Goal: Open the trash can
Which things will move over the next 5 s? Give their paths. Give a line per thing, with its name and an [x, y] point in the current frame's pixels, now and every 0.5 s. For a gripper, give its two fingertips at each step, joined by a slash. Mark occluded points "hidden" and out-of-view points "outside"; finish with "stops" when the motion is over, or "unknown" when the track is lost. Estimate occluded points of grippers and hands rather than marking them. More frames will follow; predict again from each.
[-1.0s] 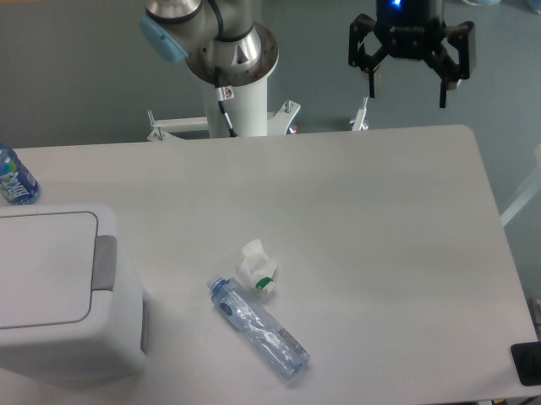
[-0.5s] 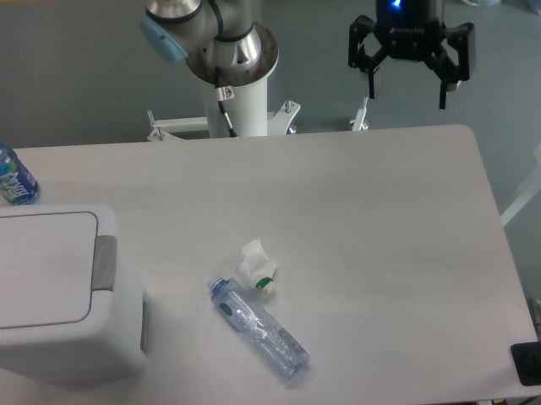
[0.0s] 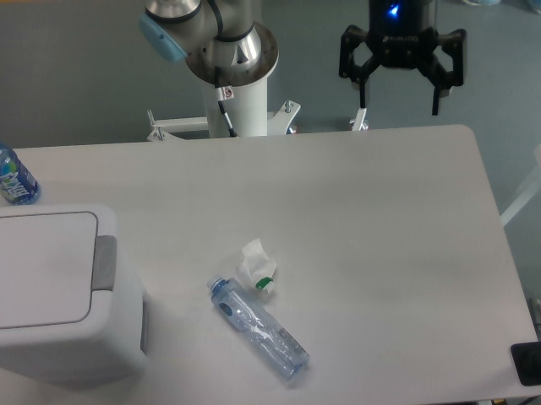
gripper: [439, 110]/[372, 105] [387, 142]/[319, 139] [319, 191]/[251, 186] [268, 229]/[200, 229] [229, 254]/[161, 255] [207, 265]/[138, 264] [192, 268]/[124, 266] [185, 270]/[117, 268] [183, 272]/[116, 270] [184, 274]/[117, 272] [182, 278]/[107, 273]

